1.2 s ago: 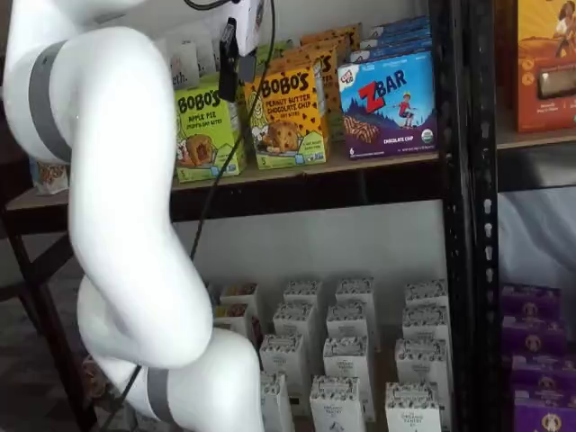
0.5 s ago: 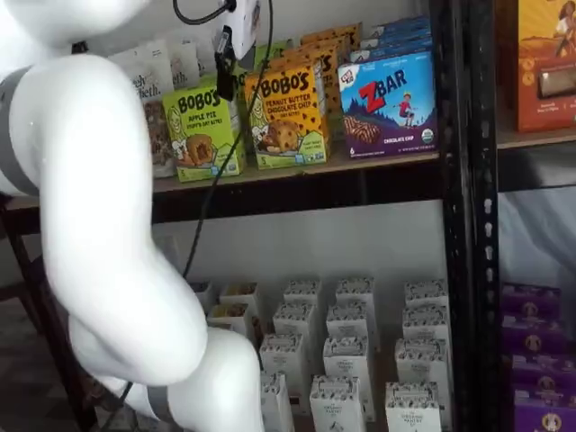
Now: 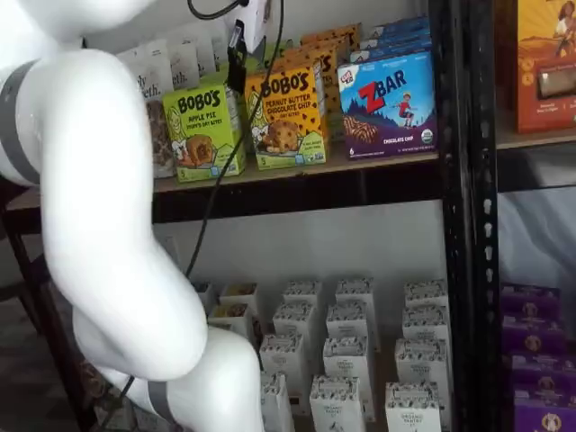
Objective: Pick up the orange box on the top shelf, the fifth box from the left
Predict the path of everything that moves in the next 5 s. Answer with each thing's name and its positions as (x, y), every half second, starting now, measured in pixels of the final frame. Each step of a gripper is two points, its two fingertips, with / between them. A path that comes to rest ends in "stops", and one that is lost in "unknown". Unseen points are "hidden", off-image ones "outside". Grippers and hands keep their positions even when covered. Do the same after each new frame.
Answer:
gripper: (238, 88)/(256, 58) (254, 81)/(270, 50) (271, 86)/(286, 56) (279, 98)/(292, 69) (278, 109)/(291, 82) (278, 115)/(290, 87) (277, 115)/(288, 91) (277, 112)/(287, 90) (279, 110)/(288, 87) (278, 112)/(287, 91) (283, 110)/(291, 91)

